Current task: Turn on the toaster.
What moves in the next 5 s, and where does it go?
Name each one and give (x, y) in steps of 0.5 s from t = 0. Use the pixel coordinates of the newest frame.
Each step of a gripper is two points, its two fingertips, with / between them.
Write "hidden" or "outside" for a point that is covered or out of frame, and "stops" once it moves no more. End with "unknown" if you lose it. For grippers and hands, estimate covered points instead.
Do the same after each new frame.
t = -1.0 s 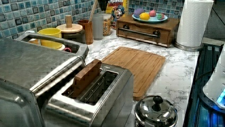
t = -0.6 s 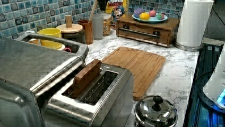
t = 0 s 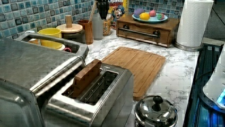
brown wooden block: (87, 78) (87, 78) (87, 78) (87, 78) (87, 78) (87, 78) (87, 78) (87, 80) (87, 85) (86, 88) (85, 89)
black robot gripper: (103, 19)/(105, 18) (110, 37)/(112, 35) (117, 48)/(118, 46) (120, 59)/(122, 58) (119, 62)/(120, 60) (117, 63)/(118, 61) (115, 63)/(116, 62) (114, 67)/(115, 66) (114, 74)/(115, 72) (113, 79)/(115, 77) (112, 80)/(113, 78)

